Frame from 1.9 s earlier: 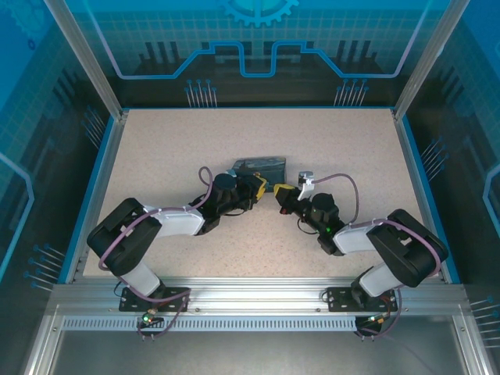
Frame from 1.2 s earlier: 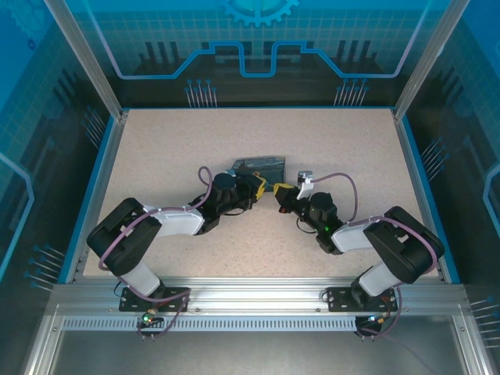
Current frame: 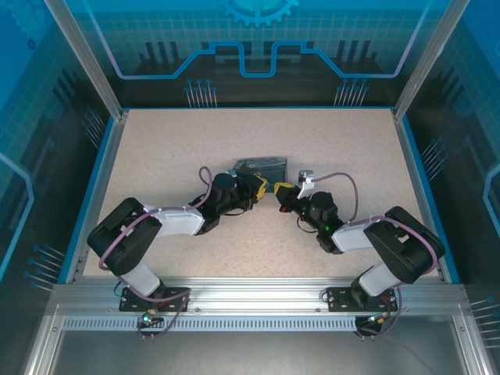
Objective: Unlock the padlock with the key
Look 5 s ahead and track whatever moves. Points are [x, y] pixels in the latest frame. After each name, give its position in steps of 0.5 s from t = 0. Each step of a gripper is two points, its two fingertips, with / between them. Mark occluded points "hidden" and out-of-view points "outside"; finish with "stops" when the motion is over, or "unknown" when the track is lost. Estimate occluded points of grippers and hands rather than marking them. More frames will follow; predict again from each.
small blue padlock: [264, 183] [265, 183] [265, 183] [265, 183] [265, 183] [265, 183] [262, 182] [259, 184] [258, 190] [257, 197] [255, 203]
small silver key: [274, 185] [278, 186] [277, 186] [275, 186] [275, 186] [274, 186] [270, 185] [267, 187] [265, 194] [262, 202] [259, 209]
robot's left gripper: [264, 186]/[265, 183] [265, 186]/[265, 183] [265, 186]/[265, 183] [265, 186]/[265, 183] [265, 186]/[265, 183] [265, 186]/[265, 183] [262, 186]/[263, 182] [260, 187]/[260, 184] [259, 190]/[260, 187] [257, 194]/[258, 191] [256, 208]/[260, 199]
robot's right gripper: [277, 184]/[277, 184] [282, 185]/[282, 185] [282, 188]/[282, 188] [278, 185]/[278, 185] [278, 185]/[278, 185] [277, 184]/[277, 184] [275, 185]/[275, 185] [271, 188]/[271, 188] [267, 189]/[267, 189] [264, 195]/[264, 195] [260, 208]/[260, 208]

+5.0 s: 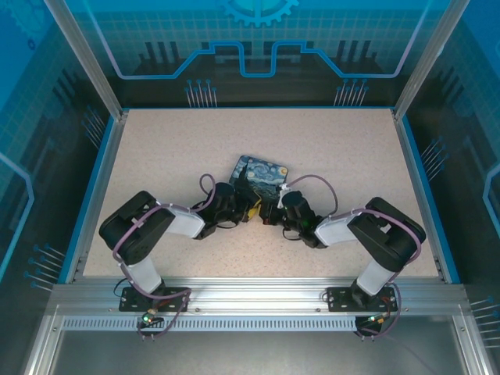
small blue padlock: [255, 203] [254, 205] [254, 206] [254, 206] [254, 205] [254, 203] [253, 201] [251, 197] stops
robot's left gripper: [256, 208]/[260, 199] [241, 211]/[246, 199] [248, 213]/[250, 204] [254, 211]/[256, 204] [255, 207]/[255, 205] [254, 204]/[254, 203] [251, 202]/[251, 201] [249, 195]/[249, 194] stops
robot's right gripper: [260, 208]/[260, 208] [260, 213]/[260, 213] [260, 213]/[260, 213] [260, 212]/[260, 212] [260, 211]/[260, 211] [260, 209]/[260, 209] [261, 207]/[269, 212] [260, 215]/[275, 199] [258, 209]/[264, 191] [253, 205]/[256, 194] [251, 203]/[253, 198]

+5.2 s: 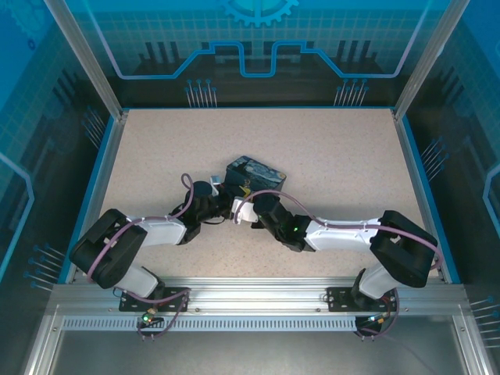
Starry Night tin box: [255, 179] [255, 179] [255, 178] [254, 179] [253, 179] [252, 178] [252, 174] [252, 173] [251, 172] [238, 170] [238, 169]
small blue padlock: [249, 195] [249, 194] hidden hidden hidden [241, 203] hidden [244, 196] [243, 195] [244, 191] hidden
robot's left gripper: [248, 194]/[248, 193] [248, 194]/[248, 193] [247, 193]/[247, 193] [247, 197]/[247, 196] [242, 205]/[242, 204] [241, 198]/[242, 198] [239, 202]/[245, 202] [233, 191]/[250, 192] [203, 174]/[220, 167] [203, 173]/[216, 164] [206, 168]/[218, 160]
robot's right gripper: [252, 201]/[253, 196] [254, 197]/[255, 195] [254, 197]/[254, 197] [253, 206]/[260, 199] [277, 199]/[288, 192] [282, 200]/[294, 195] [288, 202]/[300, 197] [280, 203]/[301, 197] [259, 176]/[280, 178] [245, 152]/[263, 154] [251, 165]/[276, 158]

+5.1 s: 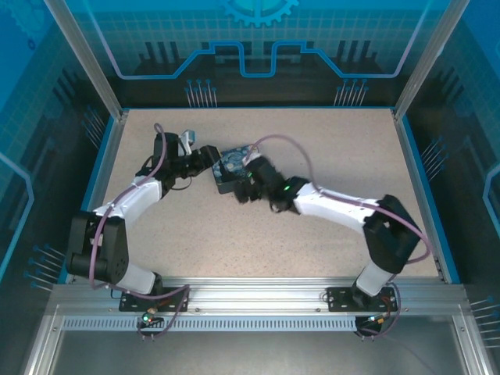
robot's left gripper: [210, 162]/[220, 155] [225, 155]/[232, 148] [231, 157]/[238, 150] [231, 159]/[238, 152] stops
robot's right gripper: [241, 186]/[264, 175] [241, 212]/[258, 199] [241, 202]/[254, 194] [246, 200]/[251, 197] [248, 199]/[250, 197] [241, 197]/[249, 191] [243, 197]/[251, 191] [250, 197]/[256, 193] [250, 197]/[256, 192] [248, 192]/[255, 187] [247, 190]/[249, 189]

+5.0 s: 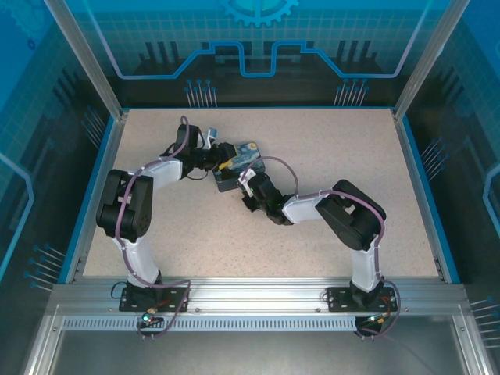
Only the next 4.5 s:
small blue padlock: [245, 190] [246, 190] [247, 189] [247, 189] [247, 189] [247, 188] [250, 188] [263, 182] [270, 177] [273, 172]
robot's left gripper: [231, 161]/[238, 155] [231, 161]/[238, 155] [231, 161]/[238, 155] [233, 162]/[240, 156] [233, 162]/[240, 156] [233, 162]/[240, 156] [233, 163]/[240, 157] [242, 174]/[250, 168] [246, 178]/[253, 173] [244, 182]/[252, 177]
robot's right gripper: [247, 190]/[249, 189] [248, 192]/[251, 190] [251, 195]/[259, 189] [251, 192]/[260, 188] [248, 193]/[256, 189] [245, 193]/[249, 191] [249, 191]/[249, 191] [262, 188]/[262, 188] [264, 185]/[264, 185] [276, 175]/[276, 175]

